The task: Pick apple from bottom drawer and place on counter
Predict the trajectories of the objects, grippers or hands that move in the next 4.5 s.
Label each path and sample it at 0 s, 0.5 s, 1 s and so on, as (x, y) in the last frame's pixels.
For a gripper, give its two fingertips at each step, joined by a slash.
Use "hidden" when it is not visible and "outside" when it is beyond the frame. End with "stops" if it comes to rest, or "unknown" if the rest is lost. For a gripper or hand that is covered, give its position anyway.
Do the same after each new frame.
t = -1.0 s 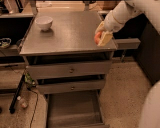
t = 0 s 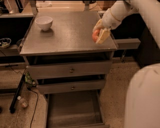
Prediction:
red apple: (98, 36) (96, 36) (95, 36) (91, 38) (90, 38) (89, 39) (87, 39) (86, 39) stops
robot gripper: (94, 32)/(98, 43) (91, 32)/(96, 43) (90, 32)/(95, 42) (86, 34)/(91, 44) (85, 34)/(91, 44) (84, 35)/(89, 45) (82, 36)/(87, 45) (81, 36)/(86, 46) stops

